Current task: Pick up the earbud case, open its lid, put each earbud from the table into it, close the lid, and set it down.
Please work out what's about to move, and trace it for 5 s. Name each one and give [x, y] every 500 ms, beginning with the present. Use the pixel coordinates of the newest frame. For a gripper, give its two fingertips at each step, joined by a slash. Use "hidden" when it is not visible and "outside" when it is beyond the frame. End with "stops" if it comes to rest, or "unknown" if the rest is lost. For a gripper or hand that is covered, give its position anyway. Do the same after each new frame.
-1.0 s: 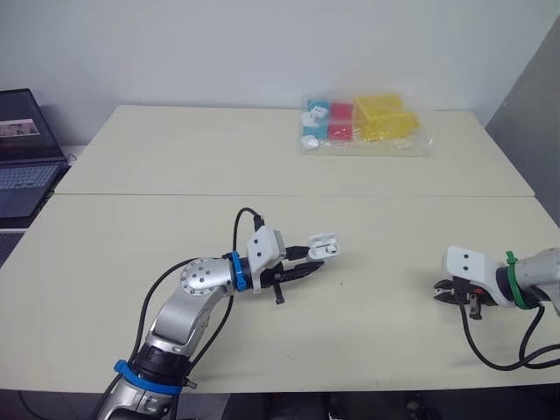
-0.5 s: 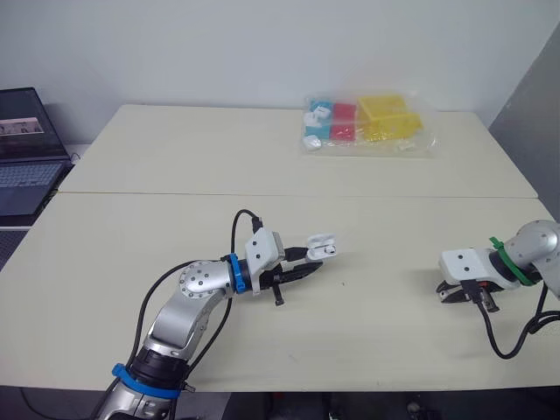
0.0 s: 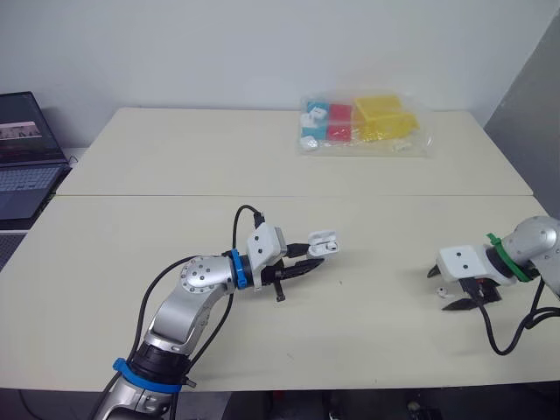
white earbud case: [323, 244] [332, 247] [339, 249] [338, 249] [337, 248] [339, 239] [340, 228] [339, 222] stops
white earbud: [443, 292] [443, 292] [443, 292] [441, 290] [438, 285] [418, 243] [365, 207] [335, 206] [330, 213] stops
left gripper: [316, 248]/[325, 259] [325, 251]/[333, 262] [332, 253]/[341, 264] [331, 253]/[340, 264] [330, 252]/[339, 263] [332, 243]/[342, 254] [334, 231]/[345, 242] [333, 226]/[343, 236] stops
right gripper: [441, 309]/[427, 276] [439, 304]/[434, 270] [443, 305]/[438, 275] [440, 298]/[437, 281] [437, 290]/[434, 280] [413, 250]/[413, 237] [358, 211]/[363, 200] [327, 208]/[335, 198] [323, 216]/[331, 205] [322, 219]/[330, 208] [325, 220]/[336, 205]

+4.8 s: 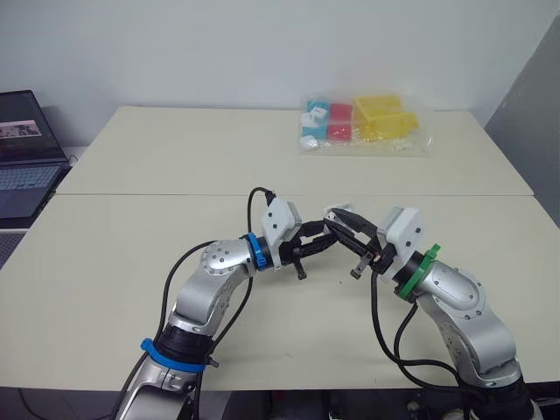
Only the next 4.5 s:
white earbud case: [338, 219] [337, 218] [337, 218] [340, 225] [343, 231] [341, 239] [338, 247] [334, 253] [329, 258] [325, 263]
white earbud: [331, 216] [332, 218] [333, 221] [335, 228] [337, 235] hidden hidden hidden hidden hidden
left gripper: [331, 224]/[341, 234] [330, 223]/[340, 234] [329, 223]/[340, 234] [332, 229]/[342, 241] [334, 235]/[344, 247] [332, 241]/[343, 252] [330, 246]/[340, 257] [319, 253]/[331, 264] [302, 261]/[318, 273] [284, 270]/[305, 282]
right gripper: [323, 219]/[331, 208] [329, 222]/[344, 200] [335, 224]/[354, 195] [337, 218]/[348, 201] [340, 213]/[342, 207] [352, 219]/[353, 216] [368, 229]/[368, 226] [376, 240]/[377, 237] [381, 251]/[382, 248] [386, 262]/[387, 259]

